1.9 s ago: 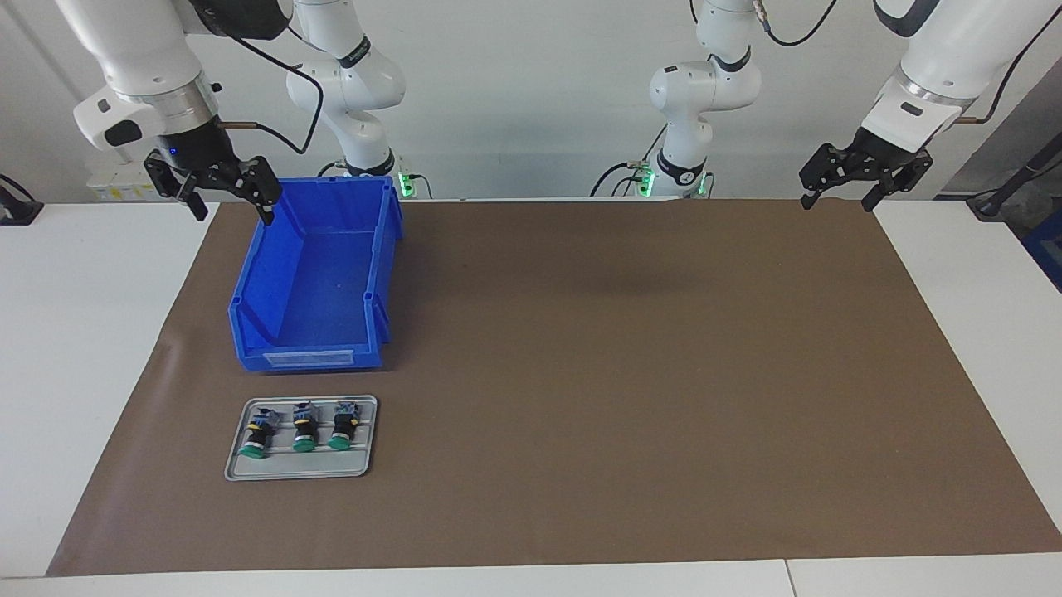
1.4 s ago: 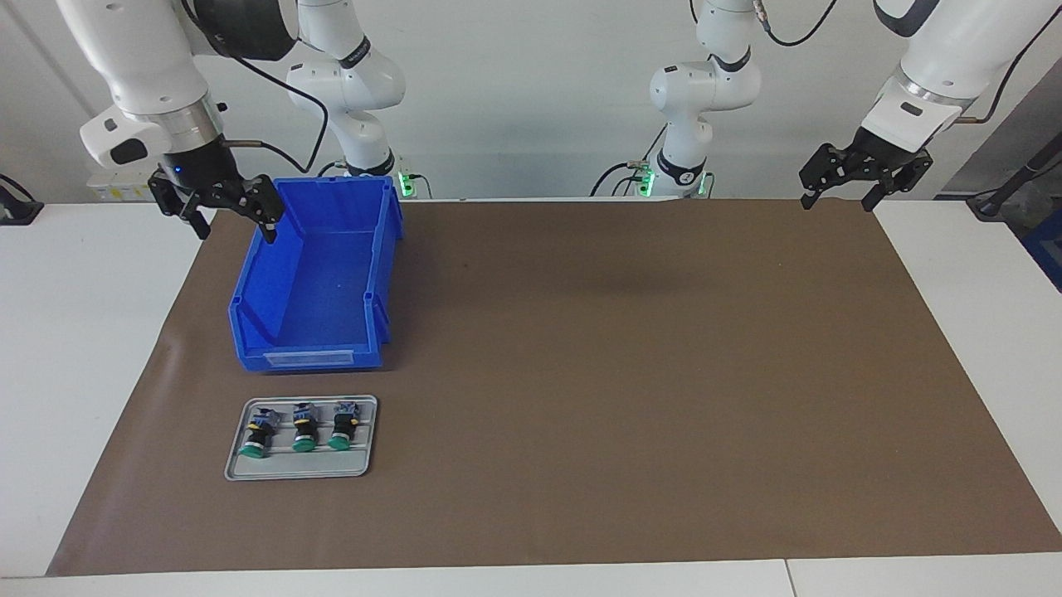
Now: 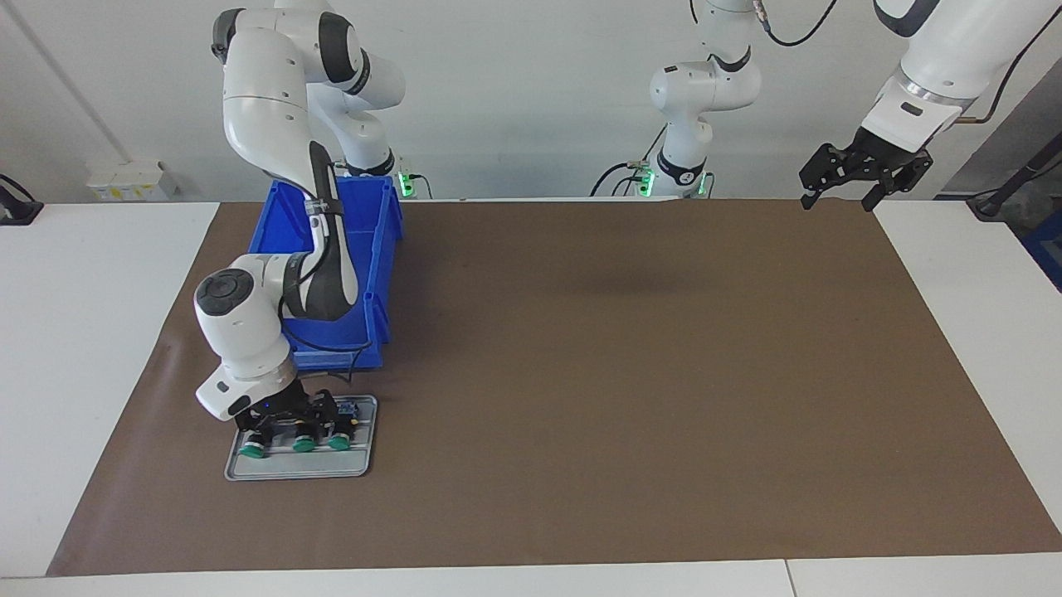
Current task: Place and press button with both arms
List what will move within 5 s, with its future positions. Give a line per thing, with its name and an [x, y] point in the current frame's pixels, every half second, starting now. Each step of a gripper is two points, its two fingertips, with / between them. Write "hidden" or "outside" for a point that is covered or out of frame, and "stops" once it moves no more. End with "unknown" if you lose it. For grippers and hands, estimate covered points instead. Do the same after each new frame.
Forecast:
green-capped push button: [305, 426] [305, 426] [304, 425] [305, 421] [322, 414] [430, 386] [520, 345] [564, 327] stops
robot's left gripper: [806, 205]/[863, 206] [806, 205]/[863, 206] [806, 205]/[863, 206] [806, 205]/[863, 206] [806, 205]/[863, 206] [806, 205]/[863, 206] [806, 205]/[863, 206] [806, 205]/[863, 206] [806, 205]/[863, 206] [800, 205]/[857, 207] [788, 212]/[848, 223]
robot's right gripper: [271, 438]/[323, 432] [278, 435]/[329, 429] [294, 435]/[320, 432] [292, 428]/[309, 428] [317, 417]/[332, 423] [433, 386]/[443, 399] [520, 342]/[524, 355] [562, 328]/[564, 340] [563, 332]/[565, 343] [560, 325]/[564, 348] [519, 309]/[533, 342]

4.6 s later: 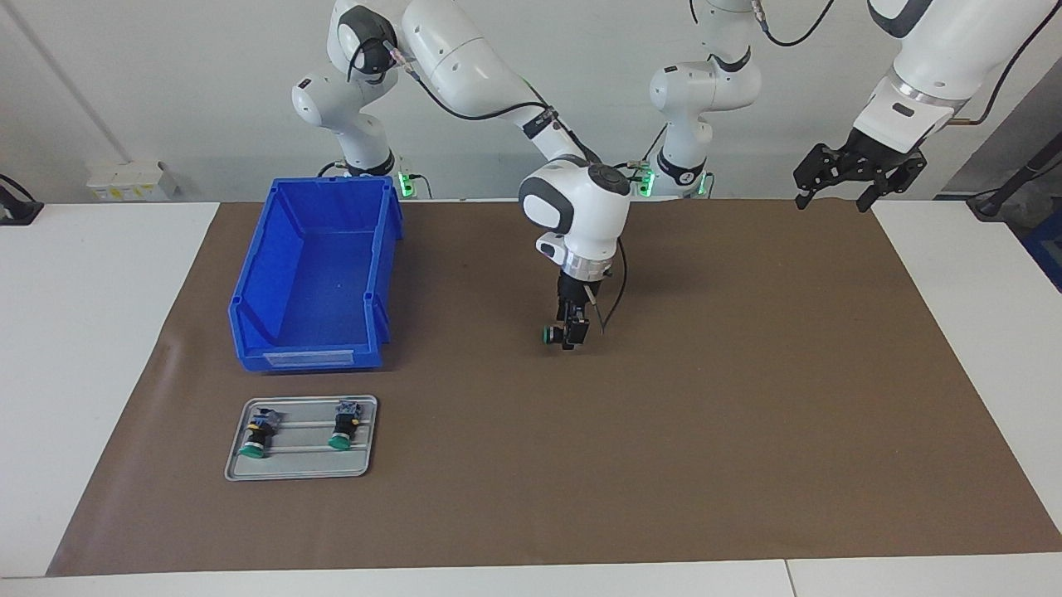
green-capped push button: [563, 335] [563, 335] [563, 335] [563, 335] [563, 335] [563, 335] [563, 335] [563, 336] [563, 336] [572, 336] [588, 335]
robot's left gripper: [801, 205]/[858, 207] [780, 215]/[839, 228] [718, 232]/[760, 257] [648, 255]/[676, 287] [594, 290]/[616, 327] [556, 307]/[573, 343] [543, 317]/[559, 353] [544, 321]/[559, 356] [543, 322]/[558, 354] [549, 335]/[556, 348] [564, 336]/[573, 349]
robot's right gripper: [561, 323]/[566, 349] [504, 308]/[519, 340] [385, 312]/[411, 347] [250, 280]/[292, 304] [189, 216]/[248, 226] [199, 217]/[259, 223] [195, 215]/[256, 221] [202, 211]/[263, 217] [213, 211]/[273, 215] stops

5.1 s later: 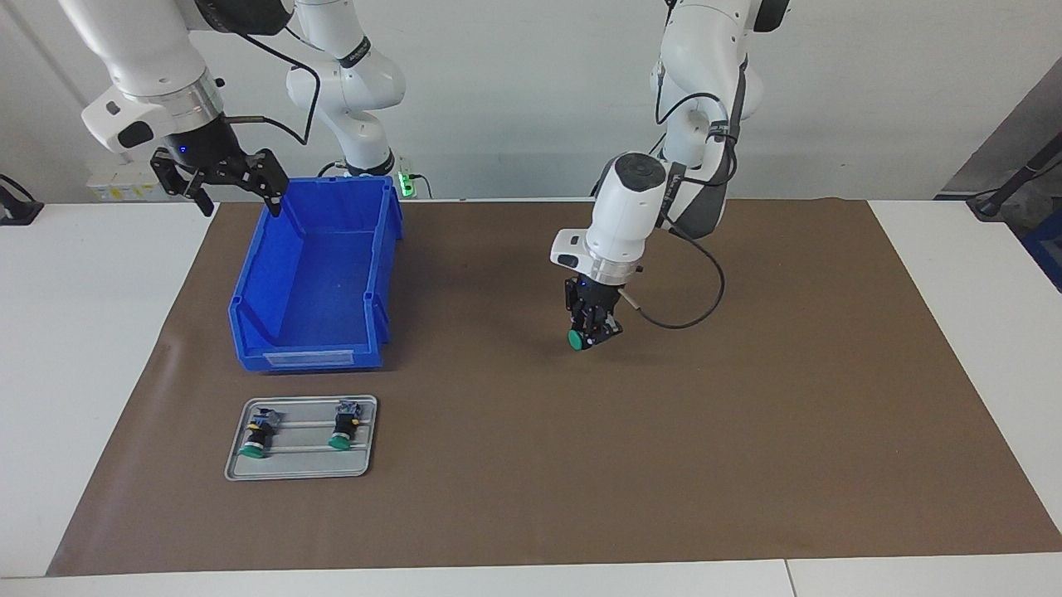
green-capped push button: [591, 335] [620, 339] [630, 349] [592, 344] [553, 341] [556, 344] [575, 347] [572, 352] [563, 356] [555, 359] [559, 366]
robot's left gripper: [573, 334]/[582, 346] [600, 334]/[611, 347] [616, 348]/[628, 360] [581, 342]/[593, 354] [545, 340]/[556, 352] [545, 342]/[557, 355] [567, 344]/[580, 356] [565, 349]/[577, 362] [549, 351]/[558, 364] [547, 351]/[556, 364] [544, 342]/[564, 369]

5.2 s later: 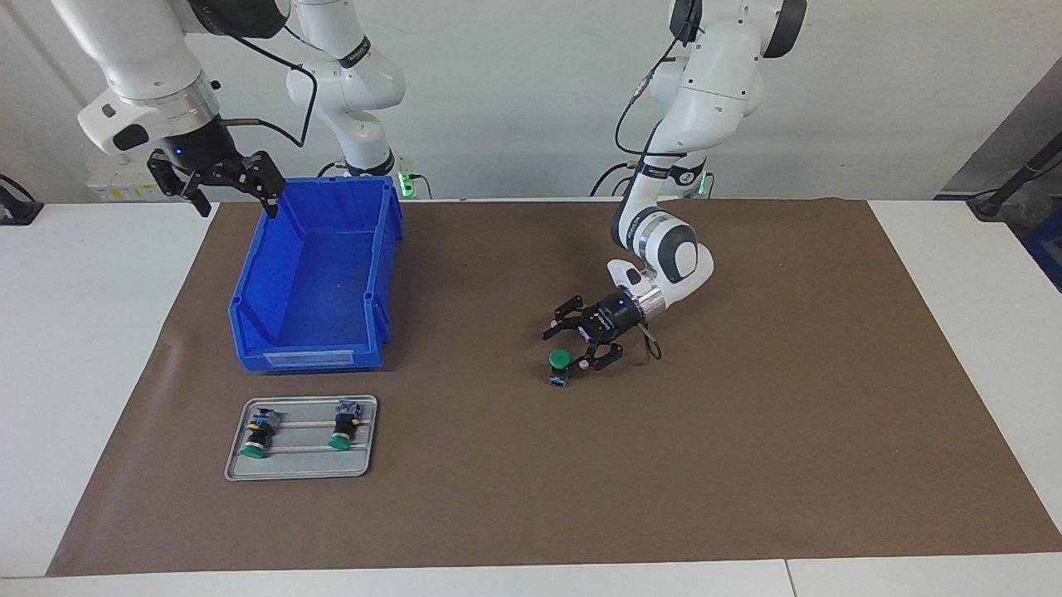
robot's left gripper: [545, 340]/[566, 369] [550, 341]/[573, 371] [567, 344]/[589, 376] [587, 340]/[609, 377] [612, 332]/[636, 372] [625, 335]/[646, 356] [601, 339]/[602, 339] [564, 339]/[565, 339] [561, 361]/[561, 361] stops

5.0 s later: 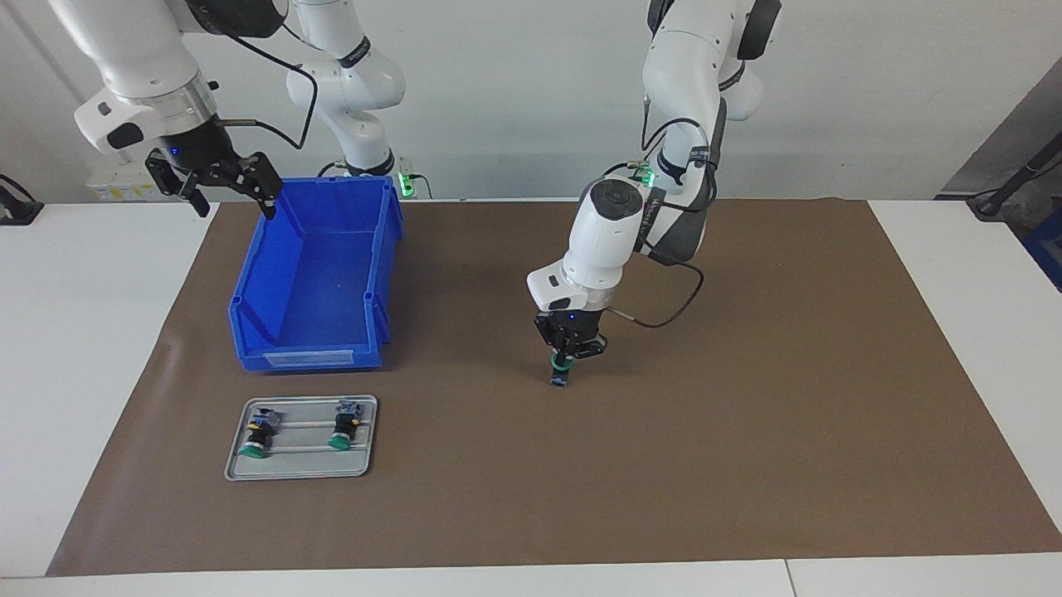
green-capped push button: [561, 368] [561, 368] [561, 368] [561, 368] [561, 368] [561, 368] [561, 369] [552, 370] [517, 370] [449, 360] [322, 318]
robot's left gripper: [559, 362]/[559, 362] [607, 336]/[608, 336] [688, 307]/[731, 316] [740, 274]/[793, 281] [776, 237]/[834, 242] [777, 229]/[834, 234] stops
robot's right gripper: [208, 213]/[270, 216] [208, 213]/[269, 216] [268, 242]/[329, 245] [428, 307]/[482, 312] [529, 352]/[577, 363] [538, 371]/[584, 381] [536, 372]/[580, 382] [545, 376]/[570, 382] [542, 381]/[559, 385] [444, 370]/[464, 373] [303, 327]/[325, 327]

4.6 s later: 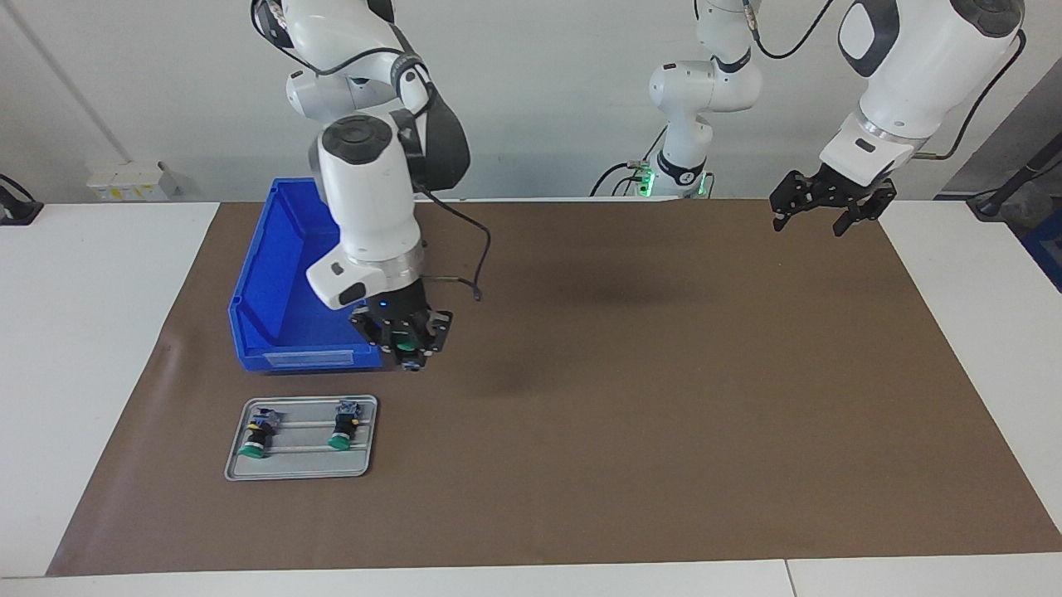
green-capped push button: [408, 352] [300, 308] [315, 307] [318, 310] stops
robot's right gripper: [402, 361]/[423, 363] [291, 317]/[312, 317] [311, 317]/[329, 317] [314, 321]/[331, 321] [317, 325]/[334, 324] [296, 321]/[342, 321] [263, 285]/[316, 285] [202, 217]/[263, 221] [197, 212]/[258, 217] [203, 215]/[263, 219] [210, 212]/[271, 215]

